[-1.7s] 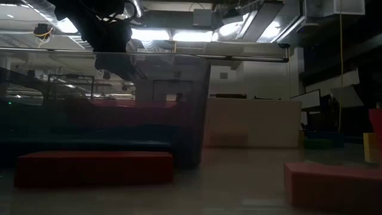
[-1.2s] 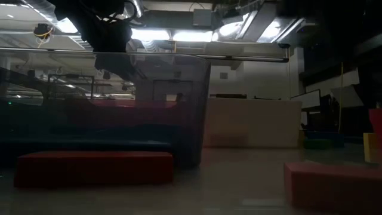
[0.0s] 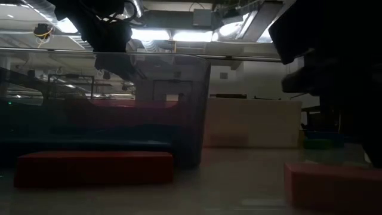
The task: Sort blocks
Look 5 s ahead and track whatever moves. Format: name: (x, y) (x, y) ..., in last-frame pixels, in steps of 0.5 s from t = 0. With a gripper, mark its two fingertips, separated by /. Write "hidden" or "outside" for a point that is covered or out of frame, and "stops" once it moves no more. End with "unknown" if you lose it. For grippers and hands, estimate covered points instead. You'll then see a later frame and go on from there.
red block: hidden (363, 115) (368, 38) hidden hidden hidden hidden hidden hidden hidden hidden
robot's left gripper: (129, 79)/(132, 74) (129, 79)/(132, 74) (129, 79)/(133, 74) (129, 79)/(133, 74) (129, 79)/(133, 74) (146, 63)/(150, 55) (154, 51)/(159, 42) stops
robot's right gripper: outside outside outside outside outside outside outside (338, 83)/(339, 85) (336, 119)/(339, 118) (326, 130)/(328, 129) (335, 139)/(336, 138)

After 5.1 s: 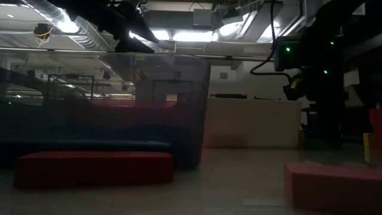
blue block: (325, 139) (285, 93) (211, 37) (197, 36) (179, 54) (142, 111) (109, 119) (103, 121) stops
robot's left gripper: (154, 52)/(158, 43) (154, 52)/(158, 43) (162, 41)/(164, 30) (174, 35)/(176, 25) (172, 32)/(174, 21) (168, 41)/(170, 31) (168, 43)/(169, 34) stops
robot's right gripper: (332, 138)/(334, 137) (293, 92)/(295, 95) (214, 35)/(217, 43) (192, 26)/(193, 37) (191, 41)/(189, 57) (162, 56)/(170, 83) outside/(212, 35) (296, 46)/(315, 49) (336, 53)/(358, 52) (318, 98)/(348, 98) (310, 121)/(337, 122)

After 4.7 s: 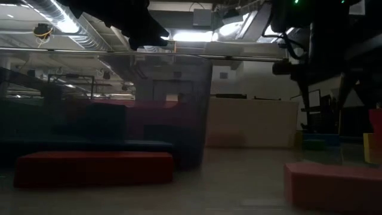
green block: (314, 145) (314, 145) (314, 145) (314, 145) (314, 145) (314, 145) (313, 145) (313, 145) (324, 145) (327, 145) (327, 145)
robot's right gripper: (310, 108)/(339, 110) (303, 126)/(330, 127) (308, 135)/(336, 135) (322, 120)/(350, 119) (319, 122)/(347, 120) (325, 122)/(343, 120) (316, 124)/(317, 124) (321, 138)/(321, 138) (325, 130)/(325, 130) (325, 108)/(325, 108) (339, 106)/(345, 106)

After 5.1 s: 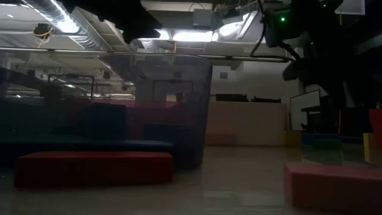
green block: (327, 145) (327, 145) (327, 145) (327, 145) (327, 145) (327, 145) (326, 145) (333, 145) (336, 145) (328, 137) (315, 124)
yellow block: (292, 139) (292, 139) (292, 139) (292, 139) (292, 139) (292, 139) (292, 139) (300, 140) (306, 140) (302, 140) (295, 139)
white basket: (236, 124) (236, 124) (236, 124) (236, 124) (236, 124) (236, 124) (238, 122) (252, 110) (254, 111) (250, 115) (243, 122)
robot's left gripper: (162, 37)/(162, 29) (140, 49)/(141, 43) (139, 51)/(139, 45) stops
robot's right gripper: (346, 105)/(358, 103) (342, 105)/(366, 101) (323, 107)/(345, 106) (322, 111)/(343, 111) (327, 124)/(349, 122) (327, 131)/(348, 130) (327, 142)/(348, 143) (340, 148)/(363, 148) (336, 148)/(359, 148) (326, 143)/(344, 144) (307, 135)/(325, 137)

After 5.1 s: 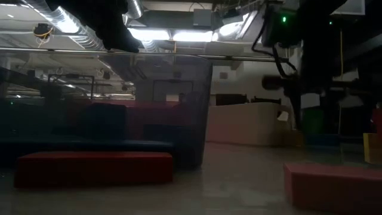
green block: (313, 121) (245, 70) (184, 44) (148, 37) (137, 36) (139, 39) (140, 39) (140, 38) (106, 44) (67, 69) (58, 93)
robot's left gripper: (138, 52)/(138, 47) (136, 48)/(137, 41) (123, 36)/(124, 26) (112, 34)/(115, 19) (119, 42)/(124, 30) (134, 48)/(139, 37) (138, 48)/(141, 43) (137, 46)/(139, 44) (102, 52)/(104, 50) (52, 73)/(54, 71) (53, 79)/(56, 75)
robot's right gripper: (302, 129)/(319, 131) (222, 65)/(231, 75) (184, 49)/(189, 60) (147, 17)/(152, 27) (134, 21)/(141, 30) (138, 24)/(144, 32) (138, 26)/(145, 34) (133, 22)/(143, 36) (150, 32)/(160, 48) (224, 89)/(237, 89) (256, 111)/(268, 106)

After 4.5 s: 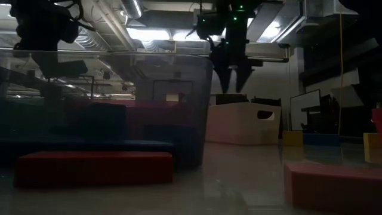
green block: (67, 69) (58, 93) (51, 111) stops
yellow block: (293, 139) (293, 139) (293, 139) (293, 139) (293, 139) (295, 139) (294, 118) hidden hidden hidden hidden
white basket: (240, 124) (236, 123) (232, 123) (226, 123) (226, 123) (244, 112) (242, 122) stops
robot's left gripper: (52, 73)/(54, 71) (53, 79)/(56, 75) (56, 78)/(59, 74) (56, 78)/(60, 74) (63, 77)/(66, 72) (63, 77)/(66, 73) (63, 77)/(66, 73) (63, 77)/(66, 72) stops
robot's right gripper: (224, 89)/(237, 89) (256, 111)/(268, 106) (255, 123)/(268, 120) (274, 119)/(287, 115) (290, 126)/(299, 121) (293, 143)/(301, 137) (295, 123)/(302, 121) (239, 74)/(249, 78) (236, 74)/(248, 79) (279, 86)/(283, 86) (319, 122)/(322, 122)

